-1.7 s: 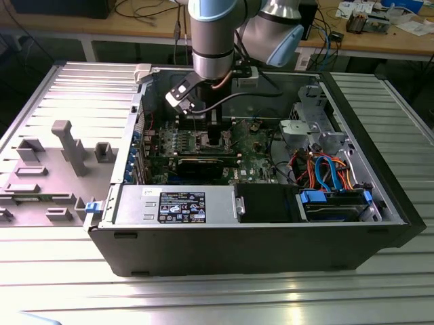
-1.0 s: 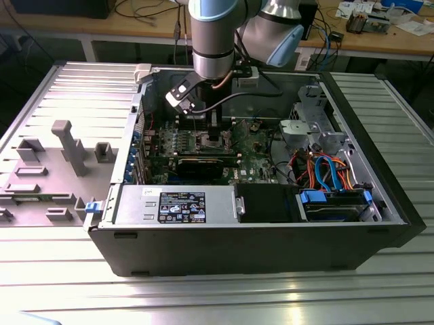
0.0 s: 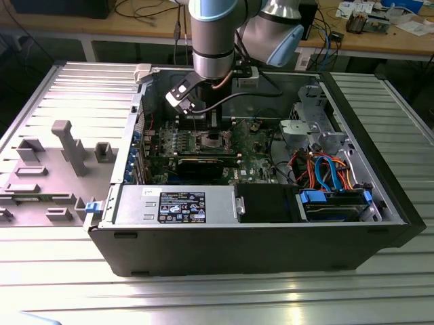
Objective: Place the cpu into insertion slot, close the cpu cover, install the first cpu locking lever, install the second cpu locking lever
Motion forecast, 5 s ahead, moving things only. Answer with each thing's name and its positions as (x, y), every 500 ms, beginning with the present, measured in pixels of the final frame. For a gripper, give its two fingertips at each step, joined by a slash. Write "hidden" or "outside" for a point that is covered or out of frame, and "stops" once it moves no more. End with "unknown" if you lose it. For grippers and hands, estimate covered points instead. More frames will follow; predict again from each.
gripper: (213, 142)/(213, 142) (213, 142)/(213, 142) (213, 142)/(213, 141) (213, 136)/(213, 136) (213, 134)/(213, 134) stops

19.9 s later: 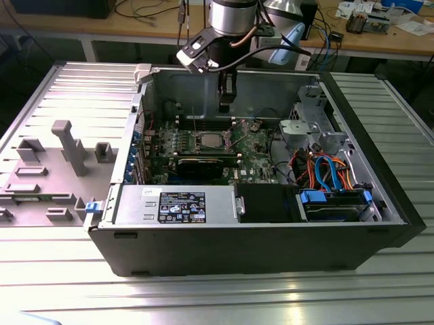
gripper: (223, 116)/(223, 116) (223, 119)/(223, 118) (223, 119)/(223, 119) (223, 119)/(223, 119) (224, 119)/(224, 119) (224, 119)/(224, 119) (226, 119)/(226, 119) (229, 119)/(229, 119) (231, 119)/(231, 119) (233, 119)/(233, 119) (234, 119)/(234, 119)

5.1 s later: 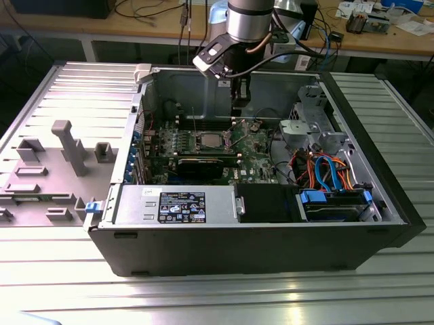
gripper: (234, 119)/(234, 119) (238, 121)/(238, 121) (245, 124)/(245, 124) (252, 126)/(252, 126) (255, 128)/(255, 128) (254, 130)/(254, 130) (252, 130)/(252, 130) stops

